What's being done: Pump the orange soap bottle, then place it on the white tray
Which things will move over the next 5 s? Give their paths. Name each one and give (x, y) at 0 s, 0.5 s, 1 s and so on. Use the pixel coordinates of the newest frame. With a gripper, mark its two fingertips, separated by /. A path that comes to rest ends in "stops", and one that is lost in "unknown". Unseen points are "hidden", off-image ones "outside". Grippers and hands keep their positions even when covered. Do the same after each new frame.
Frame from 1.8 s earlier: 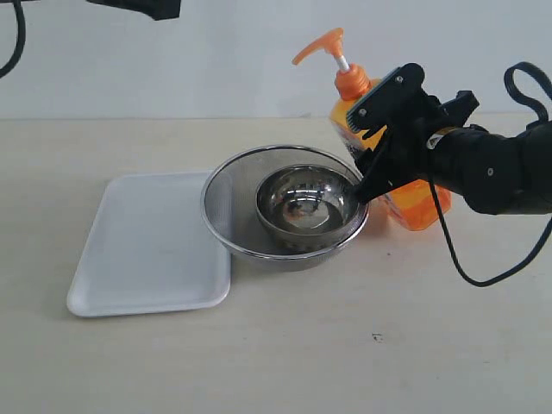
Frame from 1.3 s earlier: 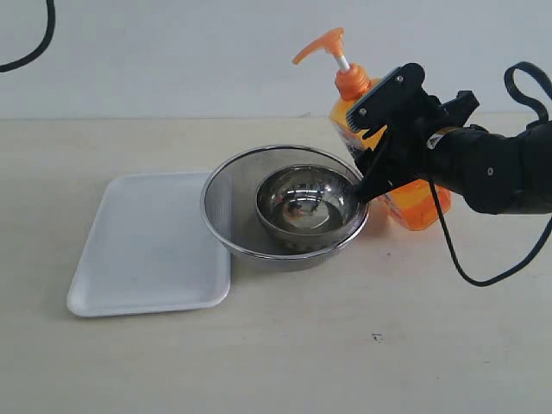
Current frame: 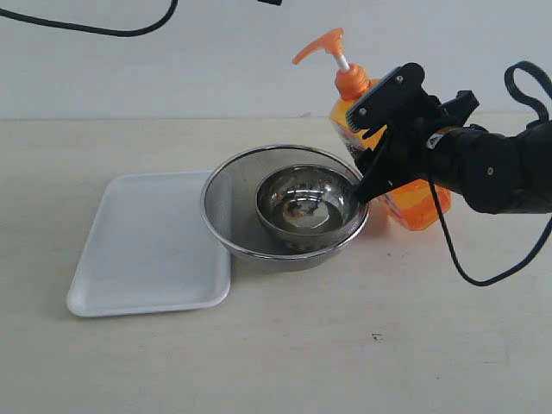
robot's left gripper: outside outside (328, 11)/(330, 12) (326, 6)/(328, 8) outside (343, 13)/(345, 15) (344, 15)/(346, 16) (341, 22)/(343, 23) (342, 25)/(344, 27) (342, 29)/(344, 30) (342, 30)/(345, 32)

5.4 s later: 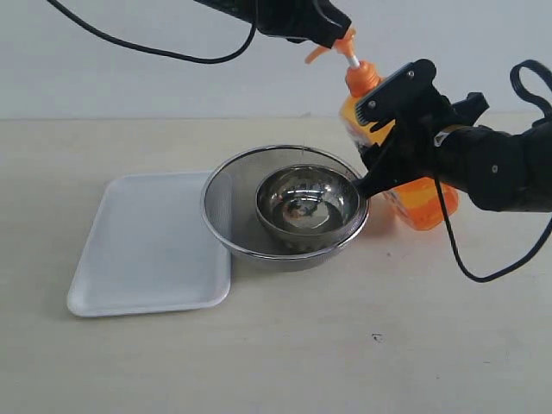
robot's left gripper: (346, 40)/(349, 42) (355, 41)/(357, 43) (355, 42)/(357, 43) (357, 47)/(359, 49) (367, 52)/(369, 54) (373, 56)/(375, 58) (376, 61)/(379, 63) (377, 57)/(379, 59) (376, 12)/(378, 15) outside outside

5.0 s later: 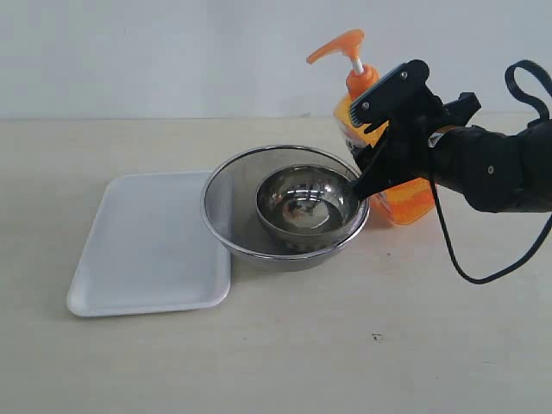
robot's left gripper: outside outside outside outside outside outside (351, 15)/(353, 17) (351, 25)/(354, 27) (353, 29)/(355, 31) (357, 31)/(359, 33) (360, 33)/(362, 35)

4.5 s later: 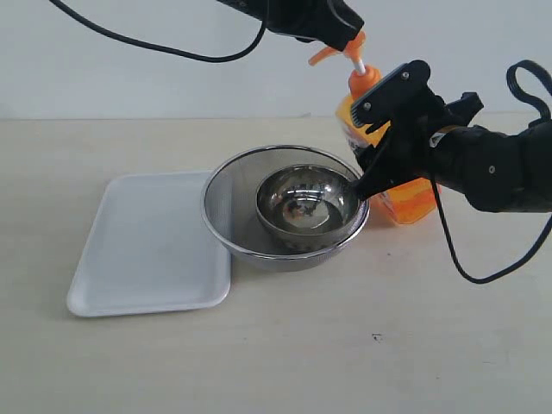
orange soap pump bottle: (387, 141) (388, 141) (389, 141) (390, 141) (392, 141) (393, 141) (393, 141) (397, 141) (400, 142) (399, 142) (389, 140)
robot's left gripper: (357, 31)/(359, 33) (360, 33)/(362, 35) (359, 40)/(362, 42) (358, 45)/(360, 46) (358, 55)/(360, 57) (358, 58)/(360, 60) (359, 60)/(361, 61) (365, 67)/(368, 68) (369, 71)/(371, 73) (367, 64)/(369, 66) (358, 18)/(361, 21)

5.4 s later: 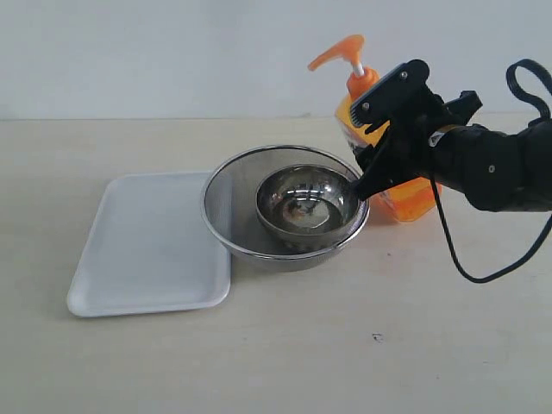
orange soap pump bottle: (386, 140) (386, 139) (386, 139) (386, 139) (388, 138) (388, 139) (389, 139) (391, 139) (394, 139) (401, 140) (402, 141)
robot's left gripper: outside outside (339, 28)/(341, 30) (354, 31)/(357, 33) (357, 35)/(359, 37) (356, 30)/(358, 32) (358, 37)/(360, 38) (360, 44)/(362, 46) (361, 55)/(364, 57) (374, 67)/(376, 69) (374, 68)/(376, 70)

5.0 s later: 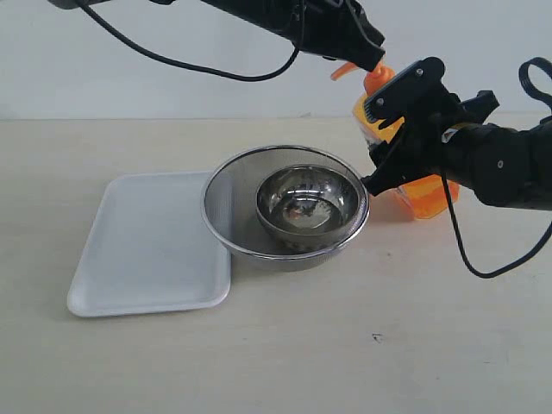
orange soap pump bottle: (402, 141) (400, 141) (389, 140) (386, 139) stops
robot's left gripper: (374, 68)/(376, 70) (372, 60)/(375, 62) (368, 12)/(371, 15) outside outside outside outside stops
robot's right gripper: (365, 148)/(406, 116) (365, 148)/(405, 116) (356, 151)/(395, 118) stops

